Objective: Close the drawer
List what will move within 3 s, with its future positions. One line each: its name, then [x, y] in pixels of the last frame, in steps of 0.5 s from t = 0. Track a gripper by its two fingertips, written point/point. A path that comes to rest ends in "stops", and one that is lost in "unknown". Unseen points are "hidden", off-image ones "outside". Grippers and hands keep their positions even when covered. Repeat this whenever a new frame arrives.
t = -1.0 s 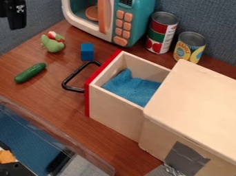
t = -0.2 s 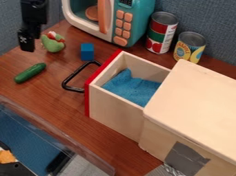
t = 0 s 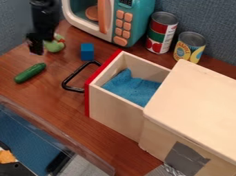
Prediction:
wooden drawer with red front: [124, 93] [125, 94] [134, 98] [146, 103] [165, 111] [173, 116] [182, 121]
black robot gripper: [38, 54]/[50, 41] [58, 72]/[79, 62] [67, 88]/[88, 74] [85, 98]/[101, 82] [102, 105]/[118, 88] [105, 112]/[121, 95] [109, 119]/[124, 102]

